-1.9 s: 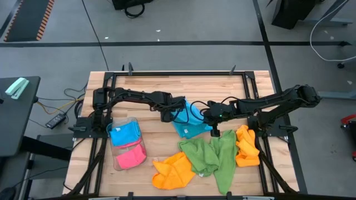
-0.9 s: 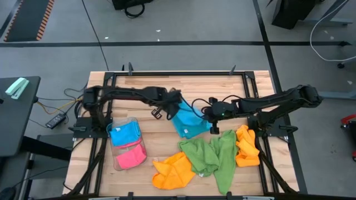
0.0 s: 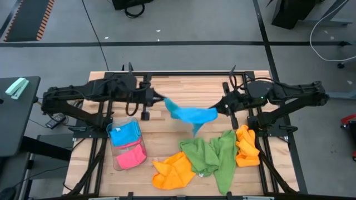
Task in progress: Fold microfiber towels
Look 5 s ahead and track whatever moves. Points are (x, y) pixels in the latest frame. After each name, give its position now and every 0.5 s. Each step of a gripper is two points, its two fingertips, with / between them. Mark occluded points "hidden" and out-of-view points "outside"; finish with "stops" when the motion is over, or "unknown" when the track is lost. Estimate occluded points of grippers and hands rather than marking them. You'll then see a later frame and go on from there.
light blue microfiber towel: (191, 115) (192, 139) (189, 134) (186, 126) (187, 106) (189, 99) (189, 103) (189, 105) stops
robot's left gripper: (167, 100)/(167, 101) (166, 116)/(166, 116) (169, 101)/(169, 101) (169, 93)/(169, 93) (168, 74)/(168, 74) (168, 77)/(168, 77) (170, 95)/(170, 95) (168, 108)/(168, 109) (166, 108)/(166, 109) (168, 112)/(168, 113) (167, 105)/(166, 110)
robot's right gripper: (208, 111)/(208, 110) (211, 130)/(211, 130) (202, 108)/(202, 108) (202, 99)/(202, 99) (203, 79)/(203, 79) (204, 83)/(204, 82) (207, 97)/(207, 97) (207, 109)/(207, 108) (207, 110)/(206, 110) (209, 112)/(209, 112) (217, 113)/(214, 109)

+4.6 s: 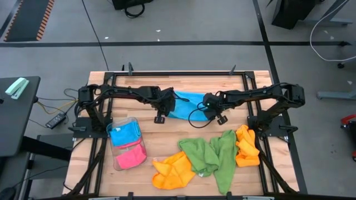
robot's left gripper: (168, 112)/(168, 113) (167, 101)/(166, 106) (168, 92)/(166, 97) (169, 91)/(167, 95) (170, 96)/(170, 96) (167, 89)/(167, 89) (162, 92)/(162, 92) (158, 91)/(158, 96) (169, 107)/(168, 111) (170, 111)/(169, 114) (168, 112)/(167, 115)
robot's right gripper: (210, 113)/(209, 111) (217, 112)/(215, 107) (215, 107)/(214, 103) (214, 107)/(213, 103) (214, 107)/(213, 104) (213, 107)/(212, 104) (211, 108)/(210, 105) (202, 111)/(201, 107) (199, 103)/(199, 99) (199, 99)/(200, 93) (203, 88)/(206, 82)

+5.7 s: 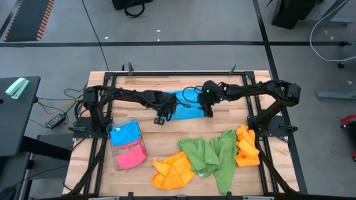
light blue microfiber towel: (184, 104) (182, 104) (181, 105) (184, 106) (188, 108) (188, 109) (188, 109) (189, 110) (189, 110) (190, 112) (188, 114)
robot's left gripper: (167, 111)/(166, 114) (160, 116)/(158, 120) (162, 118)/(159, 123) (167, 122)/(167, 122) (184, 132)/(184, 132) (184, 131)/(184, 131) (184, 131)/(184, 132) (184, 134)/(184, 136) (179, 120)/(177, 125) (170, 121)/(169, 124) (179, 125)/(178, 127)
robot's right gripper: (198, 109)/(198, 103) (198, 112)/(198, 106) (198, 112)/(198, 106) (200, 114)/(199, 107) (202, 114)/(202, 107) (191, 131)/(190, 123) (188, 135)/(188, 129) (189, 137)/(188, 132) (193, 127)/(193, 122) (197, 120)/(197, 115) (201, 115)/(202, 109)

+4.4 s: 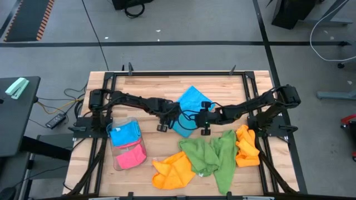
light blue microfiber towel: (190, 111) (189, 114) (187, 116) (185, 112) (183, 110) (183, 112) (183, 110) stops
robot's left gripper: (170, 118)/(169, 122) (174, 129)/(174, 131) (187, 105)/(187, 108) (178, 95)/(179, 98) (180, 105)/(180, 106) (176, 113)/(176, 114) (174, 118)/(174, 119) (174, 117)/(174, 120) (175, 118)/(174, 122) (174, 118)/(173, 122) (172, 122)/(171, 125)
robot's right gripper: (197, 120)/(197, 115) (201, 116)/(201, 111) (202, 116)/(202, 110) (202, 117)/(203, 111) (202, 120)/(202, 114) (198, 127)/(198, 121) (194, 125)/(194, 120) (192, 120)/(193, 114) (196, 132)/(194, 127) (197, 130)/(196, 125) (198, 128)/(197, 128)

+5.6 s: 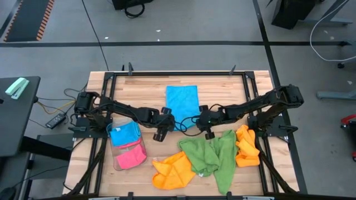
robot's left gripper: (170, 123)/(169, 129) (172, 125)/(169, 131) (172, 129)/(171, 132) (172, 130)/(172, 130) (177, 126)/(177, 127) (179, 121)/(179, 121) (176, 121)/(176, 121) (172, 121)/(172, 121) (168, 119)/(168, 119) (167, 111)/(167, 111) (167, 107)/(167, 108)
robot's right gripper: (197, 124)/(197, 124) (197, 124)/(197, 124) (197, 125)/(197, 125) (200, 129)/(199, 125) (190, 128)/(190, 121) (184, 131)/(185, 122) (190, 129)/(190, 122) (194, 126)/(194, 123) (192, 127)/(192, 125) (193, 119)/(193, 118) (192, 116)/(191, 115)

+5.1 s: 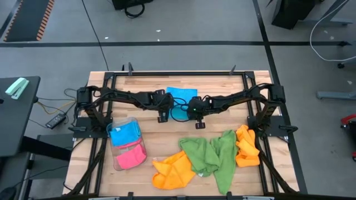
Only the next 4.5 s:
robot's left gripper: (168, 107)/(168, 108) (167, 106)/(167, 107) (165, 103)/(165, 107) (166, 107)/(166, 112) (169, 110)/(169, 114) (167, 111)/(165, 115) (167, 105)/(162, 110) (166, 109)/(162, 112) (166, 112)/(164, 114) (168, 126)/(166, 128)
robot's right gripper: (192, 116)/(191, 114) (193, 115)/(192, 109) (193, 116)/(193, 110) (194, 113)/(194, 107) (198, 108)/(198, 101) (191, 119)/(190, 112) (193, 119)/(191, 110) (194, 117)/(193, 108) (193, 121)/(191, 112) (193, 128)/(190, 119)

